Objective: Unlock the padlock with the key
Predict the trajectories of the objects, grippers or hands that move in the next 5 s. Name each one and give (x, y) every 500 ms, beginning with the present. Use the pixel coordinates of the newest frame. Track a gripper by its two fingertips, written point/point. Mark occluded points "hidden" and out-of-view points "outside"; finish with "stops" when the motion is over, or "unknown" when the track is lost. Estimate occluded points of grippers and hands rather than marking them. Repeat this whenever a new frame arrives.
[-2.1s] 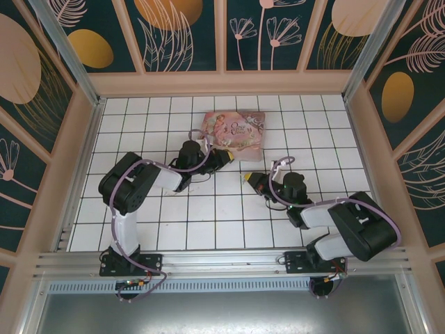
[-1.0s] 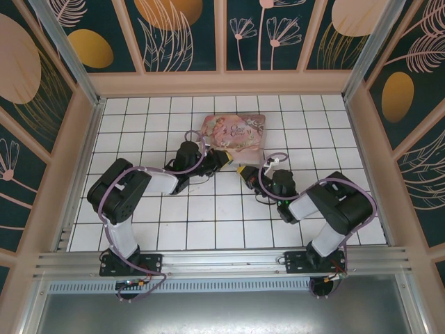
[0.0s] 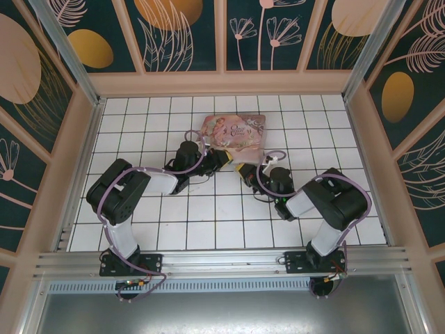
pink illustrated diary: (232, 138) (232, 138) (232, 138) (230, 136) (229, 136) (229, 135) (227, 134) (228, 134) (229, 134) (227, 133) (225, 132)
small padlock: (232, 161) (232, 161) (231, 161) (230, 159) (229, 158) (229, 156) (228, 154) stops
small key: (236, 169) (235, 167) (234, 165) (233, 164) (232, 162) (231, 161) (230, 159) (231, 160) (232, 160) (231, 159) (229, 157)
robot's right gripper: (238, 166)/(238, 166) (237, 165)/(237, 165) (238, 164)/(238, 164) (235, 162)/(235, 162) (235, 160)/(235, 160) (233, 159)/(233, 159) (231, 159)/(231, 159) (234, 159)/(234, 159) (235, 158)/(235, 158) (233, 156)/(233, 156) (233, 154)/(233, 154)

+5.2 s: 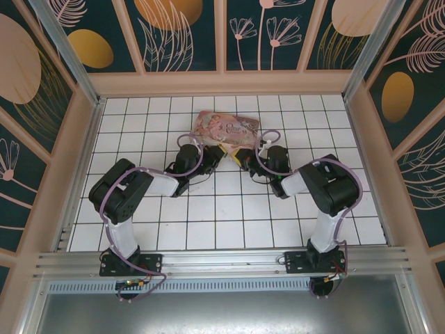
pink illustrated diary: (225, 131) (223, 130) (222, 129) (221, 129) (222, 129) (221, 128) (226, 129) (236, 135) stops
small padlock: (226, 152) (225, 150) (225, 148) (225, 147) (225, 146) (225, 147) (225, 148) hidden (232, 163) hidden hidden
small key: (229, 156) (228, 155) (227, 154) (226, 153) (226, 152) hidden hidden hidden (231, 169) hidden hidden
robot's left gripper: (225, 153)/(226, 152) (225, 148)/(225, 147) (225, 147)/(225, 146) (225, 149)/(226, 148) (225, 148)/(226, 146) (223, 148)/(224, 147) (226, 150)/(227, 149) (231, 161)/(232, 160) (232, 164)/(233, 163) (233, 163)/(234, 161) (232, 160)/(233, 159)
robot's right gripper: (233, 153)/(233, 153) (231, 149)/(231, 149) (231, 148)/(231, 148) (231, 150)/(231, 150) (229, 149)/(229, 149) (226, 149)/(226, 149) (227, 150)/(233, 160) (228, 161)/(239, 164) (234, 173)/(243, 171) (236, 173)/(244, 171) (238, 168)/(244, 166)

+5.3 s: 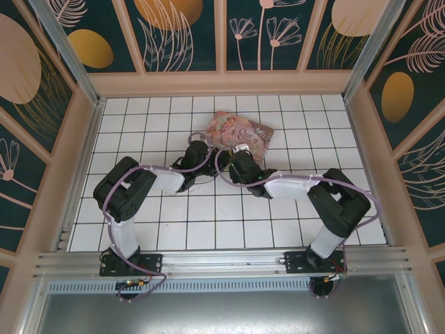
robot's right gripper: (236, 166)/(241, 165) (234, 165)/(234, 165) (230, 164)/(235, 166) (233, 165)/(240, 164) (235, 165)/(240, 164) (234, 166)/(240, 164) (232, 174)/(238, 171) (238, 176)/(243, 173) (238, 169)/(240, 168) (237, 166)/(237, 166) (233, 168)/(237, 168)

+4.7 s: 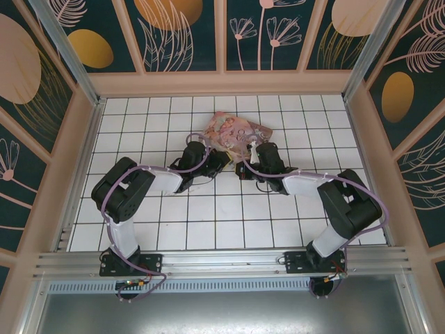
pink illustrated diary: (235, 136) (236, 137) (236, 136) (234, 132) (232, 130) (232, 130) (231, 129) (230, 127) (229, 125) stops
small padlock: (231, 161) (231, 162) (231, 160) (232, 156) (232, 154) (232, 154) (231, 152) (229, 149) (227, 146) (224, 143) hidden
robot's left gripper: (230, 160)/(231, 159) (231, 162)/(232, 160) (228, 164)/(230, 162) (224, 170)/(231, 163) (214, 158)/(225, 149) (212, 155)/(224, 147) (212, 156)/(224, 147) (212, 157)/(224, 148) (213, 159)/(225, 150) (212, 162)/(223, 152) (209, 154)/(224, 147)
robot's right gripper: (236, 167)/(236, 167) (233, 169)/(241, 170) (235, 167)/(243, 169) (240, 145)/(248, 149) (243, 155)/(250, 158) (237, 157)/(245, 158) (230, 153)/(237, 153) (227, 153)/(233, 153) (223, 149)/(228, 148) (226, 146)/(226, 146) (230, 153)/(234, 153)

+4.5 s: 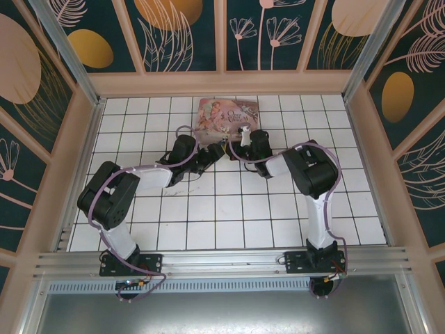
robot's left gripper: (212, 162)/(223, 152) (209, 155)/(224, 148) (207, 151)/(221, 151) (213, 143)/(227, 145) (217, 143)/(231, 147) (219, 143)/(233, 146) (222, 141)/(234, 144) (226, 140)/(237, 142) (226, 138)/(235, 139) (229, 138)/(232, 138) (229, 141)/(230, 141)
robot's right gripper: (226, 146)/(226, 146) (230, 153)/(234, 153) (229, 109)/(238, 110) (228, 96)/(237, 98) (226, 96)/(235, 97) (226, 96)/(235, 97) (226, 96)/(234, 97) (226, 96)/(234, 96) (224, 96)/(233, 96) (223, 97)/(231, 97) (223, 103)/(232, 103)

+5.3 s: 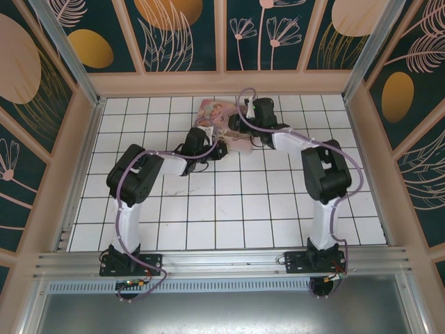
pink illustrated diary: (225, 125) (226, 130) (226, 132) (227, 133) (227, 133) (225, 130) (226, 128) (230, 133) stops
robot's left gripper: (225, 148)/(227, 147) (222, 153)/(224, 152) (221, 156)/(223, 155) (222, 156)/(224, 155) (222, 155)/(224, 154) (222, 153)/(223, 152) (223, 150)/(224, 149) (223, 159)/(227, 157) (217, 156)/(226, 150) (206, 135)/(223, 128) (202, 133)/(220, 127)
robot's right gripper: (230, 121)/(239, 122) (227, 171)/(238, 169) (233, 176)/(244, 172) (227, 166)/(237, 162) (224, 159)/(234, 155) (224, 155)/(226, 154) (225, 154)/(225, 154) (228, 164)/(228, 164) (228, 171)/(236, 171) (228, 162)/(236, 162) (225, 162)/(233, 162)

